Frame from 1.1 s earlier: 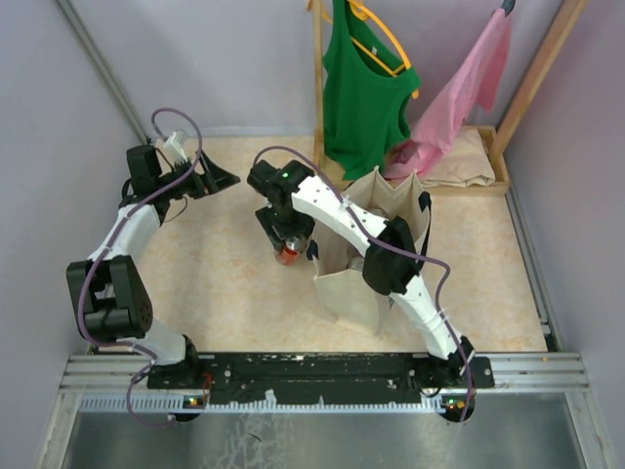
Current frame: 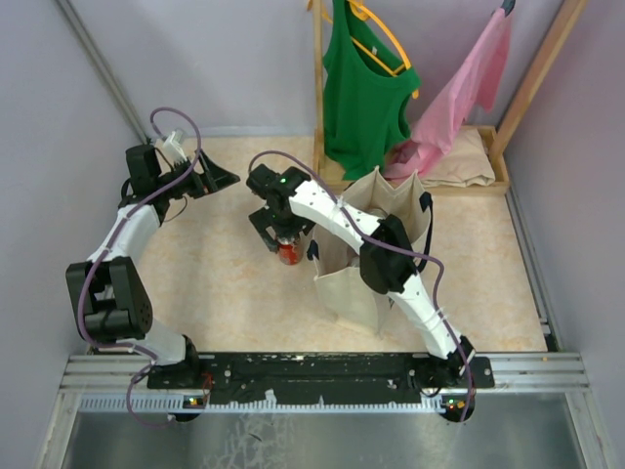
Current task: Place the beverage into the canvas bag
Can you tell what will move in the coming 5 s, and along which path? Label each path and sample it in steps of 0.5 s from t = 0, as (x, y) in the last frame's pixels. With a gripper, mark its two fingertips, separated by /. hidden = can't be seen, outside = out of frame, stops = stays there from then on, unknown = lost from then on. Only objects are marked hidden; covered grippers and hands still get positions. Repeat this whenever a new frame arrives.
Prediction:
red soda can: (289, 250) (289, 250) (290, 251) (290, 244) (289, 208) (334, 143) (370, 188) (380, 213) (401, 208) (408, 205) (406, 212)
robot's left gripper: (222, 183)/(238, 178) (222, 183)/(238, 178) (222, 183)/(238, 178) (223, 183)/(239, 178) (224, 184)/(240, 179) (240, 183)/(255, 181) (251, 183)/(266, 180) (255, 181)/(270, 179) stops
robot's right gripper: (277, 251)/(304, 234) (277, 247)/(304, 232) (280, 251)/(306, 237) (283, 251)/(304, 241) (272, 211)/(294, 203) (333, 132)/(359, 133) (367, 187)/(394, 189) (372, 212)/(399, 210) (389, 200)/(415, 200) (398, 193)/(424, 193) (395, 202)/(420, 203)

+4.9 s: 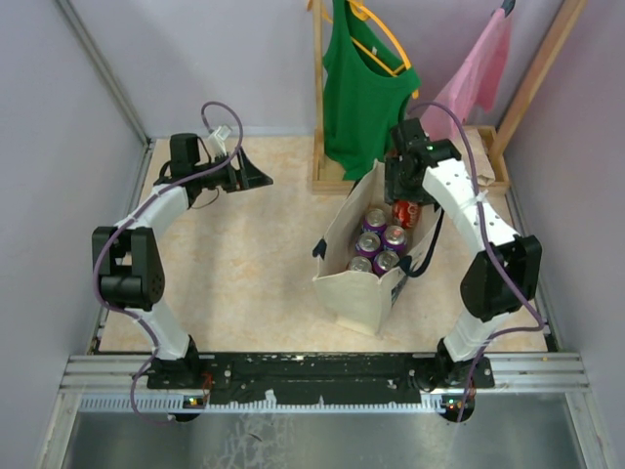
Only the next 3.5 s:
red soda can: (406, 211) (406, 216) (402, 222) (401, 222) stops
robot's right gripper: (395, 202)/(419, 203) (394, 209)/(418, 210) (391, 216)/(415, 218) (391, 218)/(414, 220) (391, 209)/(420, 212) (405, 211)/(407, 211) (402, 220)/(403, 220) (401, 216)/(403, 216)

